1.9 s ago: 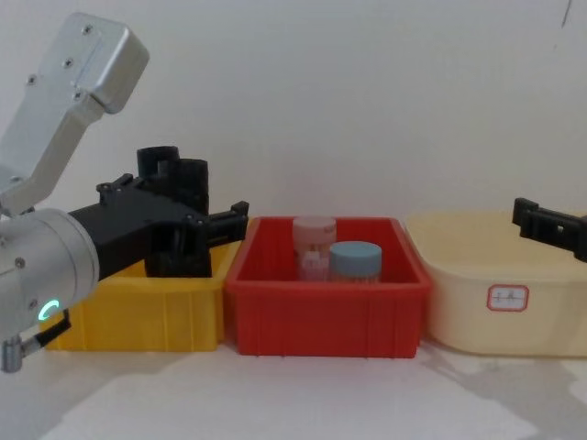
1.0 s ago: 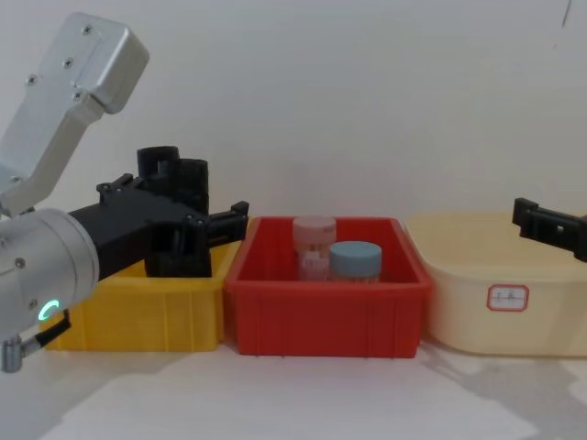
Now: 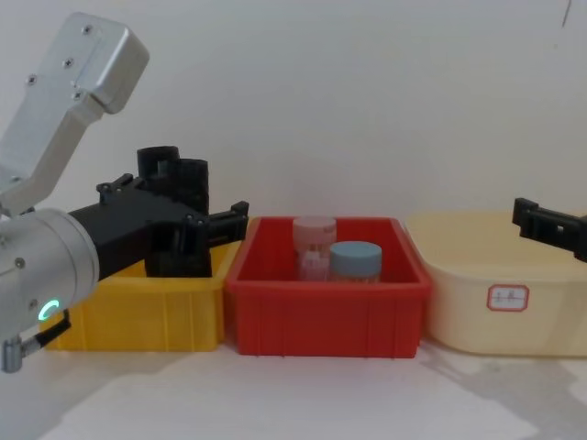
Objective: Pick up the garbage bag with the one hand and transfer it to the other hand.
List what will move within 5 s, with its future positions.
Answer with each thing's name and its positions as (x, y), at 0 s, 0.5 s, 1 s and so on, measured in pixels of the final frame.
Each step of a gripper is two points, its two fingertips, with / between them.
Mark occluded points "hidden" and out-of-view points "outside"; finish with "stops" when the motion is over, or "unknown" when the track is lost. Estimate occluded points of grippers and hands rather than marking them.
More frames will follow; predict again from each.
black garbage bag roll: (186, 243) (186, 243) (186, 243) (186, 243) (186, 243) (186, 243) (186, 243) (186, 230) (186, 197) (195, 160) (237, 106)
robot's left gripper: (168, 177)/(244, 208) (168, 177)/(244, 208) (119, 176)/(198, 206) (77, 189)/(155, 210) (104, 210)/(176, 224) (137, 214)/(206, 225) (163, 206)/(230, 216) (178, 197)/(233, 204) (187, 173)/(222, 179) (191, 103)/(220, 108) (238, 44)/(265, 48)

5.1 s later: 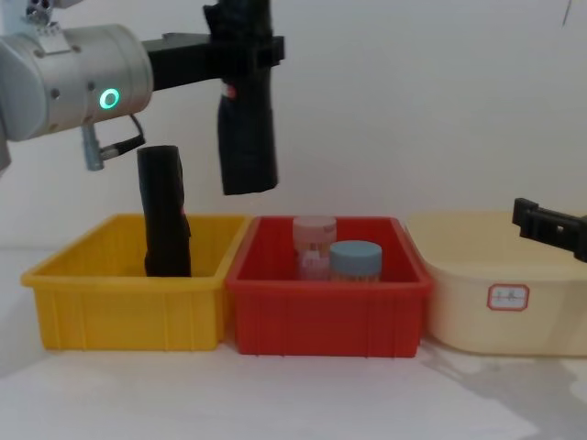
black garbage bag roll: (246, 95) (325, 98) (401, 115) (432, 120) (438, 121) (442, 122) (442, 122) (441, 123) (440, 123) (441, 121) (441, 118)
robot's left gripper: (253, 37)/(281, 42) (337, 39)/(364, 41) (420, 58)/(446, 58) (448, 63)/(476, 62) (457, 64)/(484, 63) stops
robot's right gripper: (515, 214)/outside (515, 214)/outside (515, 214)/outside (497, 199)/(578, 186) (455, 177)/(530, 168) (420, 189)/(493, 175) (399, 200)/(471, 180) (393, 197)/(462, 178) (396, 194)/(464, 179) (400, 183)/(443, 175) (395, 171)/(431, 165)

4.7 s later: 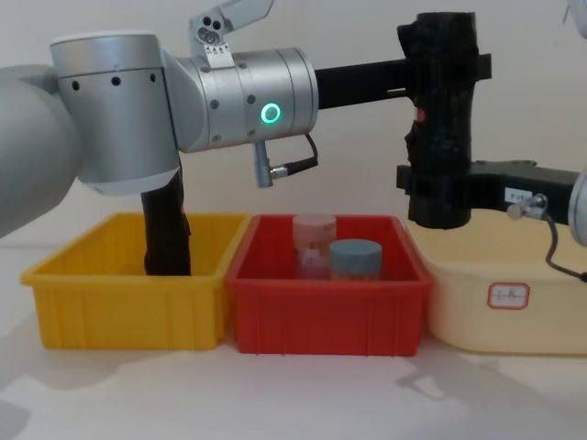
robot's left gripper: (460, 64)/(487, 62) (460, 64)/(489, 62) (447, 65)/(505, 62) (442, 66)/(509, 62) (442, 65)/(509, 62) (442, 65)/(509, 62) (442, 65)/(509, 62) (442, 66)/(509, 62) (441, 65)/(508, 61) (392, 20)/(460, 15) outside
robot's right gripper: (400, 179)/(436, 172) (394, 167)/(430, 161) (395, 165)/(431, 159) (434, 174)/(470, 170) (529, 187)/(566, 184) outside outside outside (578, 87)/outside (522, 110)/outside (460, 146)/(523, 126)

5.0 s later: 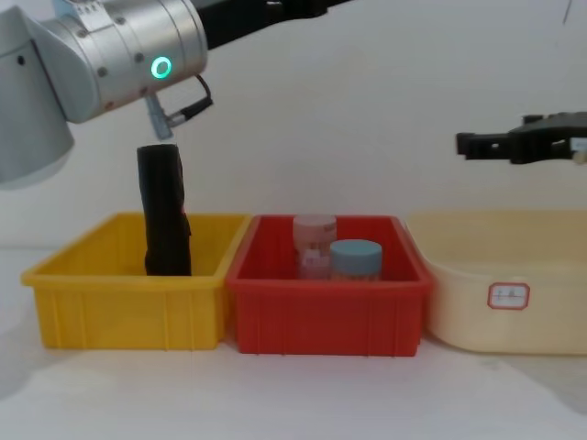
toothpick jar with blue lid: (355, 287) (355, 287) (355, 287) (355, 287) (355, 287) (355, 287) (355, 286) (362, 265) (384, 213) (435, 162) (506, 200)
robot's right gripper: (460, 146)/(523, 126) (399, 171)/(458, 157) (350, 210)/(407, 195) (333, 237)/(386, 221) (331, 246)/(382, 228) (326, 259)/(375, 239) (323, 262)/(369, 243) (330, 254)/(362, 241) (339, 213)/(372, 202) (408, 119)/(442, 112) (492, 122)/(529, 113)

